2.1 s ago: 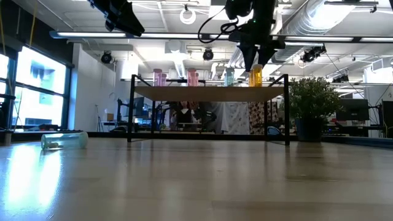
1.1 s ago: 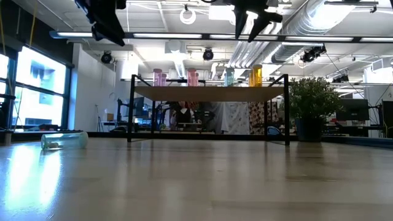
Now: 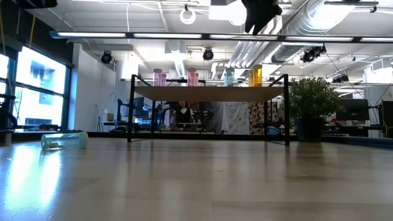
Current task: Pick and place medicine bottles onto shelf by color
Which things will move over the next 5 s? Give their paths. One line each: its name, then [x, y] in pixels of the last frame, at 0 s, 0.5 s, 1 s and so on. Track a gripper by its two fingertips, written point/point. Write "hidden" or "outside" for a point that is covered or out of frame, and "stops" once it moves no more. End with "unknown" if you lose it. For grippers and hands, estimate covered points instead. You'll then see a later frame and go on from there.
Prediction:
robot's left gripper: [41, 6]/outside outside outside outside outside outside outside outside outside outside [1, 33]/outside

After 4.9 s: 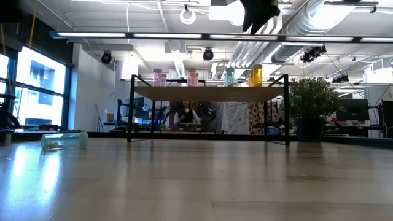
purple medicine bottle: hidden hidden [127, 66] [136, 67] [145, 68] [150, 70] [152, 75] [152, 76] [153, 76] [155, 76] [157, 76]
robot's left gripper: outside [105, 40]/[103, 31] [130, 62]/[129, 59] [142, 49]/[143, 47] [148, 57]/[149, 55] [153, 67]/[155, 65] [152, 69]/[153, 68] [152, 69]/[153, 68] [153, 73]/[155, 71] stops

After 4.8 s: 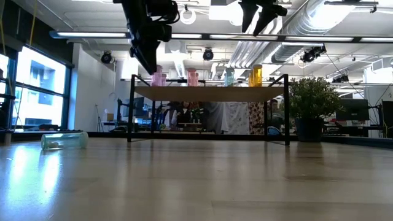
robot's left gripper: [152, 74]/[154, 72] [153, 74]/[156, 71] [154, 60]/[157, 57] [156, 52]/[160, 50] [147, 58]/[146, 56] [149, 64]/[148, 63] [164, 55]/[165, 53] [168, 64]/[169, 63] [165, 69]/[166, 69] [161, 70]/[162, 70] [165, 62]/[167, 62]

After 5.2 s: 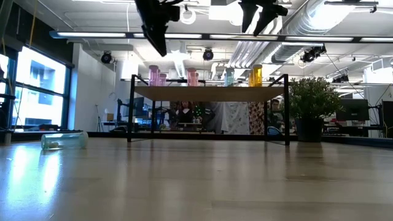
robot's left gripper: [163, 56]/[165, 56] [144, 58]/[145, 56] [142, 67]/[143, 66] [145, 72]/[146, 70] [149, 73]/[150, 72] [149, 73]/[150, 72] [148, 73]/[149, 73] [148, 73]/[149, 72] [146, 66]/[147, 66] [139, 41]/[140, 35] [124, 37]/[125, 29]

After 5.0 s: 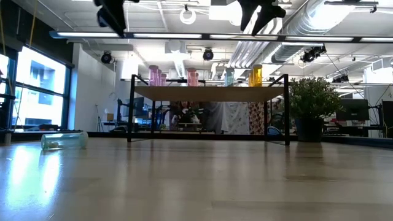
teal medicine bottle: [64, 141] [64, 141] [64, 141] [64, 141] [65, 141] [66, 141] [65, 140] [67, 140] [96, 110] [141, 69] [176, 30]
robot's left gripper: [124, 37]/[125, 29] [92, 70]/[93, 62] [74, 104]/[70, 98] [67, 121]/[62, 118] [60, 137]/[58, 133] [62, 141]/[61, 139] [62, 148]/[60, 149] [62, 147]/[61, 148] [88, 122]/[86, 120] [142, 80]/[143, 75] [181, 37]/[182, 30]
robot's right gripper: [242, 32]/[252, 37] [243, 32]/[252, 37] [243, 32]/[252, 37] [243, 32]/[253, 37] [243, 32]/[253, 37] [243, 32]/[253, 37] [243, 32]/[253, 37] [242, 32]/[252, 37] [238, 27]/[247, 34] [224, 10]/[230, 22] outside/[222, 12]

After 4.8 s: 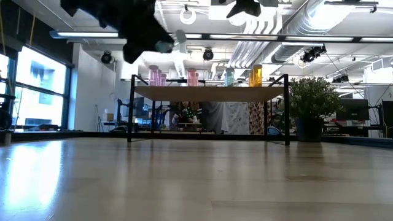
teal medicine bottle: [171, 42] [184, 12] [185, 0] [186, 0] [186, 0] [186, 0] [190, 3] [201, 5] [218, 11] [227, 33] [229, 47]
robot's left gripper: [171, 51]/[173, 45] [187, 20]/[188, 13] outside outside outside outside [188, 9]/outside [184, 12]/outside [178, 13]/[182, 2] [178, 17]/[182, 7] [178, 17]/[182, 7]
robot's right gripper: [220, 5]/[227, 18] outside outside outside outside outside outside/[190, 2] [198, 0]/[200, 7] outside/[223, 1] [224, 27]/[226, 32] [228, 44]/[230, 49]

